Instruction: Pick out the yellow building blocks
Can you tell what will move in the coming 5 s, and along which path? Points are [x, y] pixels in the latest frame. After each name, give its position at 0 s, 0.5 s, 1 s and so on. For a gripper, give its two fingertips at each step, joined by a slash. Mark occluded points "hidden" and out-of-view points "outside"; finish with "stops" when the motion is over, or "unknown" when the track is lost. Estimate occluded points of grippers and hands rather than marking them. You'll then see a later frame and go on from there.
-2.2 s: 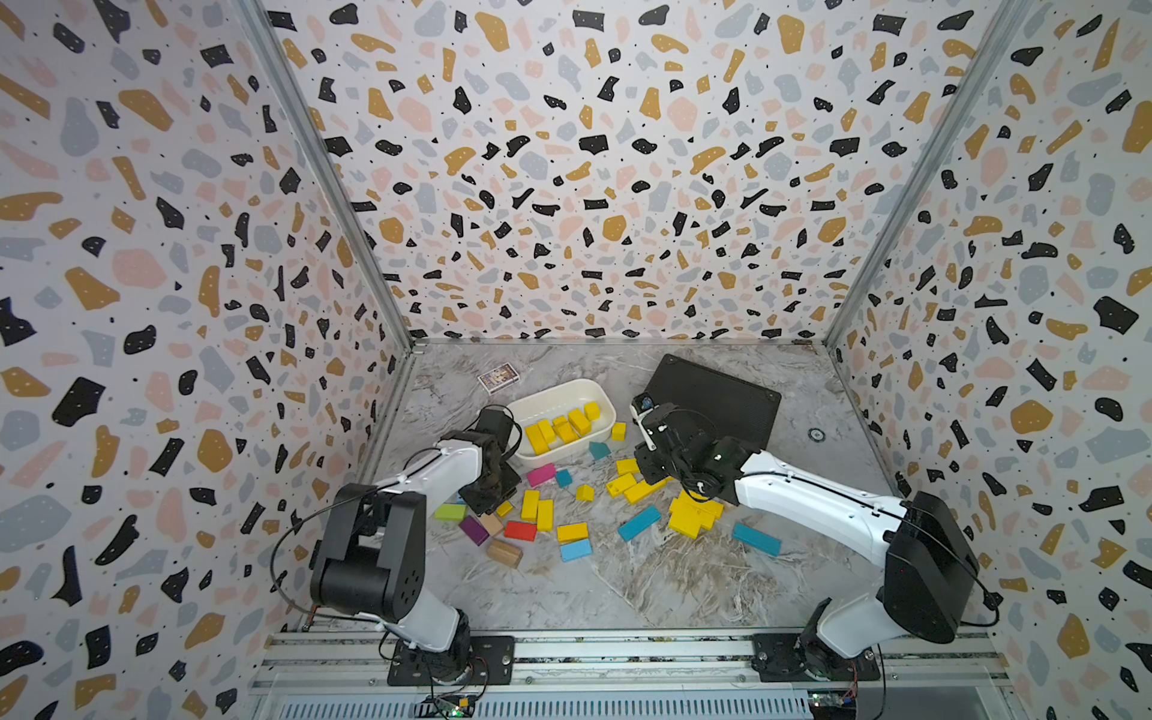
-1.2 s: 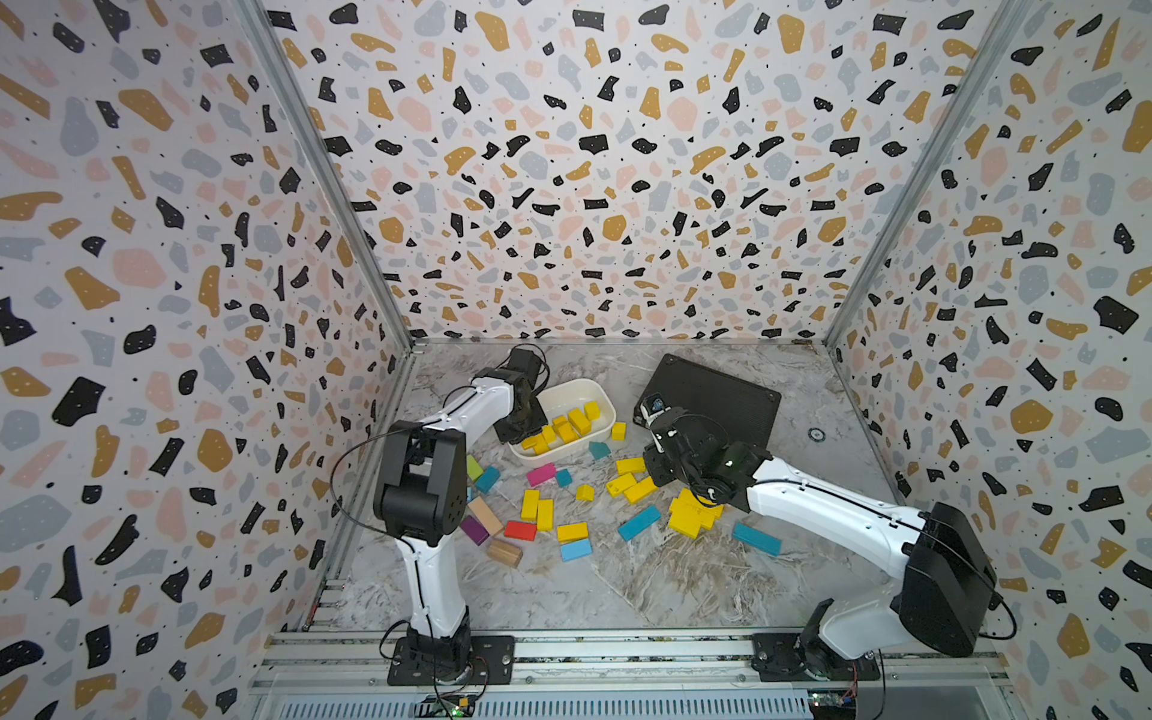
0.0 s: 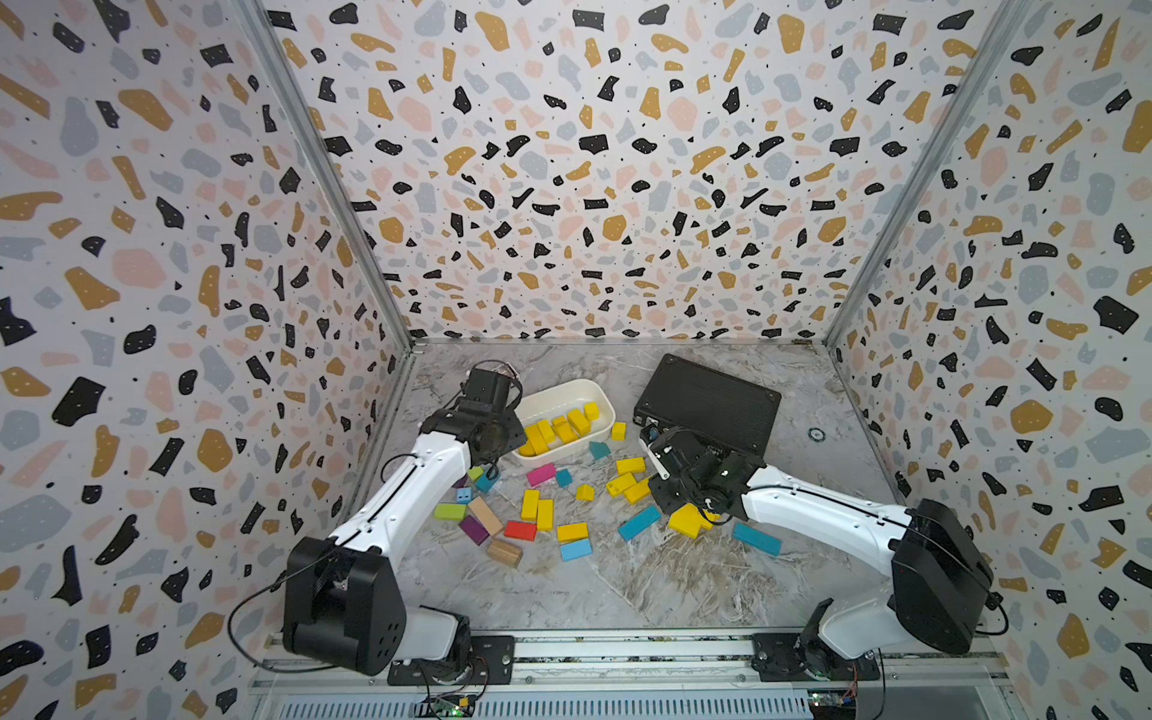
small yellow cylinder block: [585, 493] [585, 493] [585, 493] [585, 493] hidden hidden hidden hidden [596, 423] stops
left gripper: [491, 461]/[517, 450] [484, 464]/[509, 452] [482, 466]/[508, 453] [478, 468]/[503, 455] [477, 468]/[502, 455] [477, 468]/[502, 456] [475, 470]/[500, 458] [474, 473]/[499, 460] [483, 484]/[511, 473] [500, 496]/[527, 489] [516, 502]/[539, 500]
right gripper: [659, 509]/[675, 513] [650, 522]/[668, 529] [616, 508]/[635, 516] [590, 500]/[604, 507] [583, 493]/[594, 502] [581, 474]/[594, 483] [592, 430]/[603, 439] [588, 429]/[600, 438] [609, 439]/[622, 447] [632, 457]/[646, 464] [644, 472]/[659, 479]

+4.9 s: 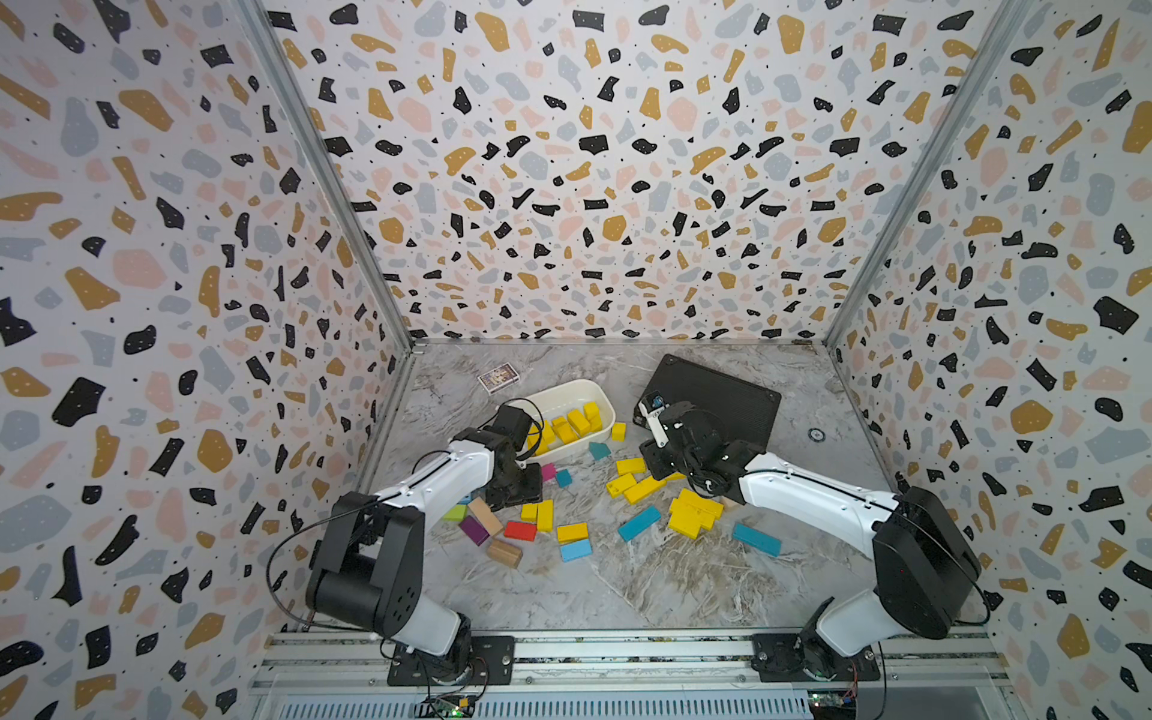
yellow rectangular block: [529, 506] [529, 506] [525, 504] [515, 499] hidden [536, 439] stops
left gripper: [515, 502]/[538, 500] [518, 502]/[539, 500] [516, 499]/[536, 498] [507, 491]/[526, 491] [518, 456]/[538, 452] [525, 439]/[545, 433] [519, 441]/[542, 433] [502, 442]/[527, 433] [494, 452]/[519, 443] [485, 463]/[511, 452] [483, 464]/[508, 454]
right gripper: [644, 472]/[659, 479] [644, 472]/[659, 479] [644, 472]/[659, 479] [645, 472]/[659, 479] [647, 473]/[661, 480] [650, 477]/[664, 484] [655, 487]/[670, 494] [661, 499]/[677, 506] [667, 513]/[684, 520] [674, 527]/[692, 534] [669, 542]/[688, 549]

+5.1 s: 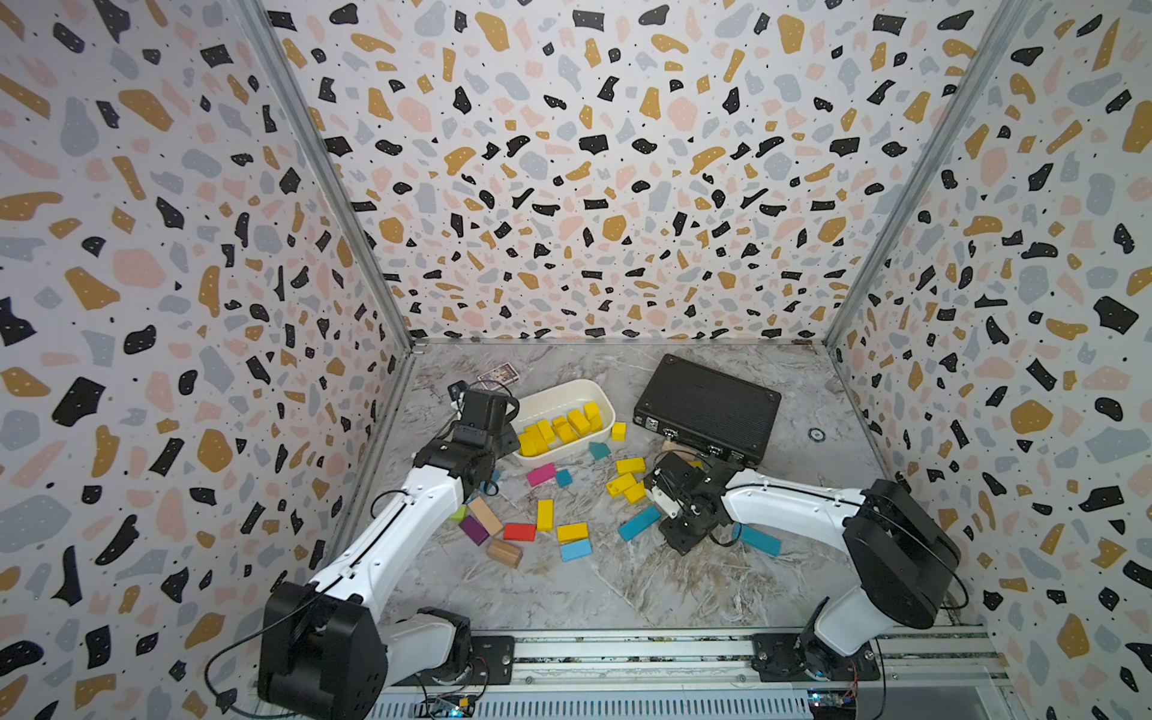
yellow rectangular block: hidden hidden hidden [675, 529] [678, 534] [680, 535] hidden hidden hidden [583, 418] [583, 418]
left gripper: [482, 464]/[508, 454] [481, 466]/[506, 455] [481, 466]/[506, 455] [481, 466]/[506, 455] [479, 466]/[504, 455] [481, 466]/[506, 455] [482, 467]/[507, 457] [484, 469]/[509, 459] [493, 479]/[518, 468] [502, 481]/[529, 472] [520, 488]/[547, 484]
right gripper: [668, 544]/[688, 551] [666, 544]/[686, 553] [658, 541]/[678, 550] [657, 534]/[680, 533] [662, 538]/[685, 531] [666, 540]/[688, 533] [623, 483]/[641, 483] [590, 433]/[606, 439] [578, 421]/[594, 427] [574, 419]/[594, 425] [625, 427]/[641, 432]

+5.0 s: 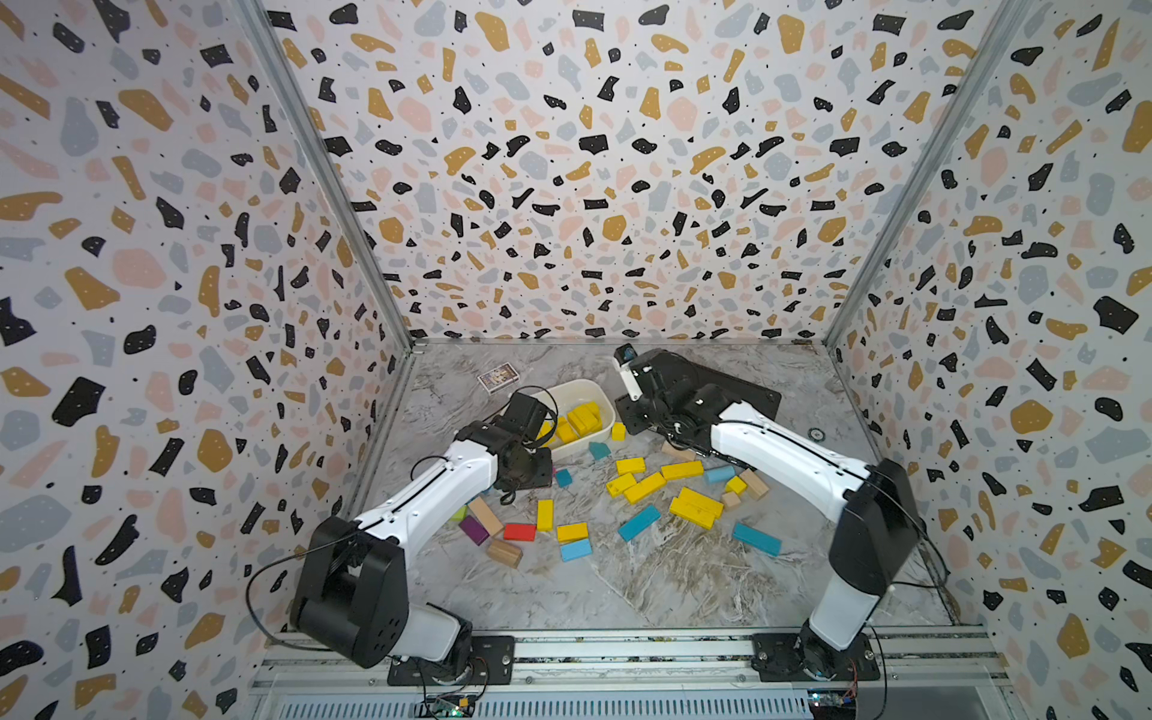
yellow rectangular block: [545, 515] [545, 515] [545, 515] [545, 515] [545, 515] [544, 517] [541, 508] [540, 469] [544, 437] stops
left gripper: [520, 488]/[547, 484] [532, 497]/[557, 496] [536, 500]/[562, 500] [536, 500]/[562, 500] [536, 506]/[561, 506] [535, 512]/[558, 512] [532, 507]/[554, 507] [531, 469]/[552, 468] [534, 439]/[554, 433] [527, 435]/[552, 430] [495, 458]/[520, 449]
right gripper: [625, 427]/[641, 432] [659, 458]/[675, 463] [668, 461]/[684, 466] [671, 465]/[687, 470] [673, 468]/[690, 474] [676, 472]/[692, 477] [676, 472]/[693, 477] [672, 472]/[689, 478] [666, 474]/[682, 479] [660, 476]/[676, 482] [622, 494]/[642, 509]

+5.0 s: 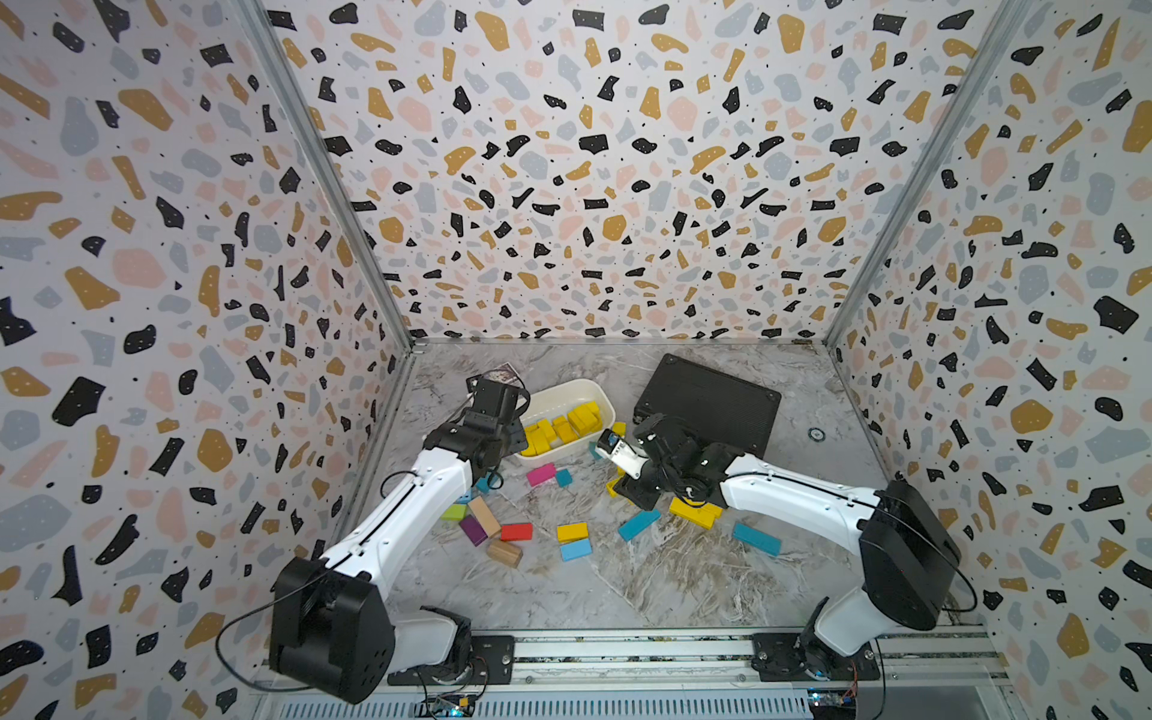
yellow rectangular block: [572, 533] [572, 533] [572, 533] [572, 533] [572, 529] [574, 508] hidden hidden hidden [565, 428] [565, 428]
left gripper: [497, 457]/[522, 448] [473, 474]/[496, 464] [464, 480]/[487, 469] stops
right gripper: [623, 493]/[643, 508] [606, 512]/[628, 525] [586, 521]/[605, 534] [572, 524]/[581, 540] [572, 520]/[576, 538] [575, 500]/[579, 519] [569, 476]/[574, 494] [559, 453]/[566, 468] [551, 439]/[562, 453] [578, 444]/[595, 460] [642, 490]/[655, 510]

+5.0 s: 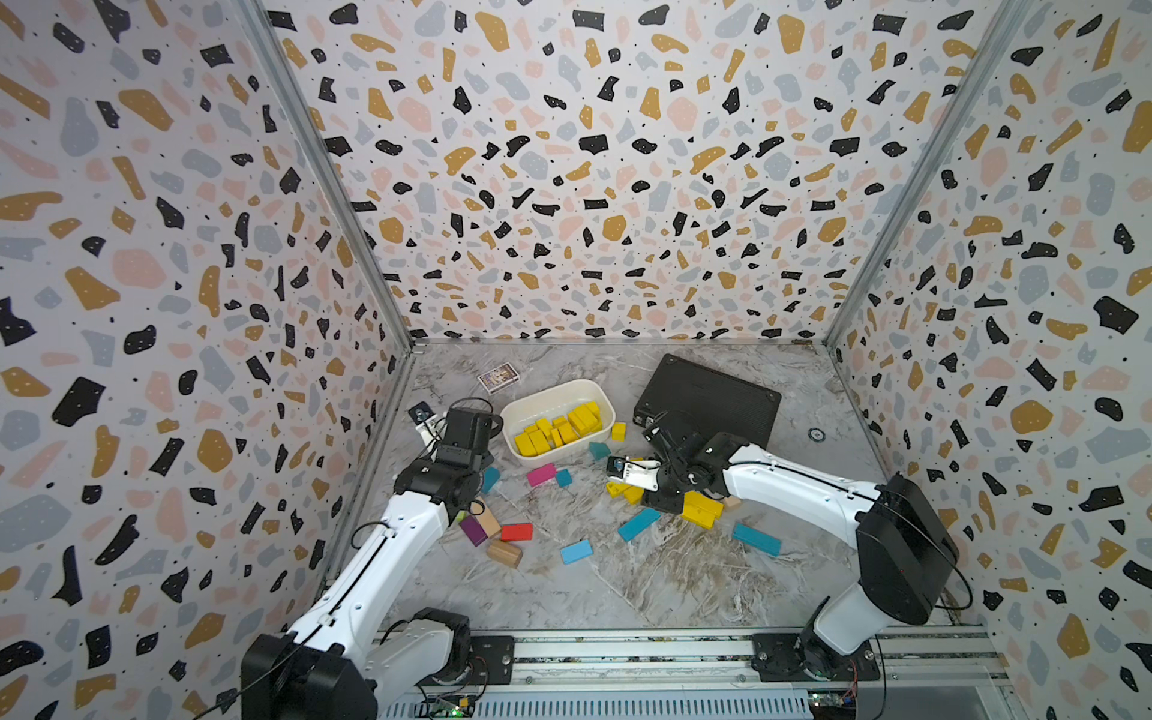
long yellow block: [644, 488] [644, 488] [644, 488] [644, 486] [643, 479] [628, 437] [601, 423] [599, 427] [593, 428] [571, 417] [563, 420]
left gripper: [459, 486]/[482, 475] [459, 486]/[482, 475] [459, 486]/[482, 475] [461, 485]/[484, 474] [484, 468]/[502, 452] [585, 425]/[572, 446] [601, 425]/[587, 446] [597, 423]/[586, 441] [588, 420]/[582, 432] [559, 413]/[565, 408] [544, 418]/[563, 404]
right gripper: [646, 493]/[659, 513] [649, 482]/[658, 502] [644, 479]/[653, 497] [644, 477]/[653, 495] [644, 472]/[653, 490] [630, 443]/[643, 452] [608, 432]/[619, 445] [604, 436]/[617, 451] [606, 441]/[621, 459] [632, 453]/[651, 476] [648, 460]/[668, 487]

